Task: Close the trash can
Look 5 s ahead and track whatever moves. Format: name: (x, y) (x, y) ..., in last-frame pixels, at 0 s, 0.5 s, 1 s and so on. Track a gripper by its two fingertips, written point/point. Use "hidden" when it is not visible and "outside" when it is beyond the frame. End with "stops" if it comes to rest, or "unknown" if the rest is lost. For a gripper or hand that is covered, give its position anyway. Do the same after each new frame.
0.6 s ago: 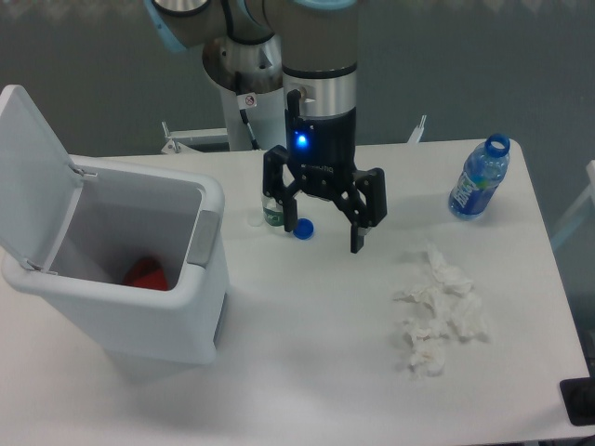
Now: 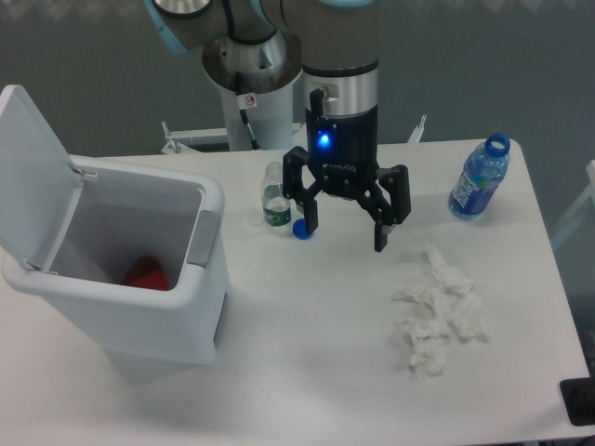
gripper: (379, 244)/(315, 227) (373, 232)/(306, 221) (324, 182)/(249, 180) (227, 141)/(144, 134) (124, 104)/(36, 78) (20, 92)/outside outside outside outside outside outside

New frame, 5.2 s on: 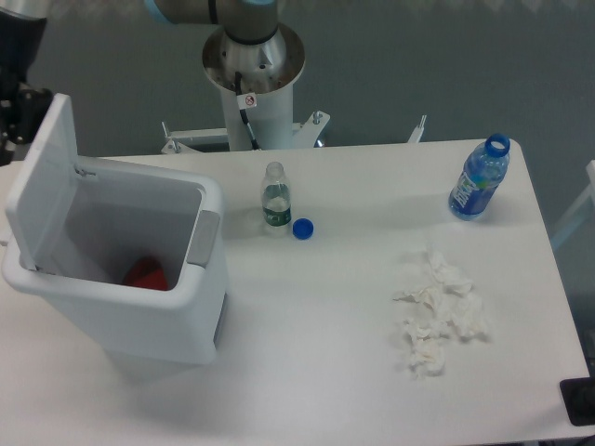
white trash can lid: (45, 183) (75, 197) (98, 211) (104, 218) (107, 221) (109, 223) (111, 226) stops
gripper: (0, 164)/outside (71, 177)/(5, 148) (108, 199)/(42, 174) (136, 212)/(73, 187) (156, 215)/(92, 191) (167, 224)/(105, 201) (168, 231)/(108, 208) (172, 240)/(112, 217) (175, 240)/(115, 217) (174, 240)/(114, 217) (182, 237)/(120, 215)

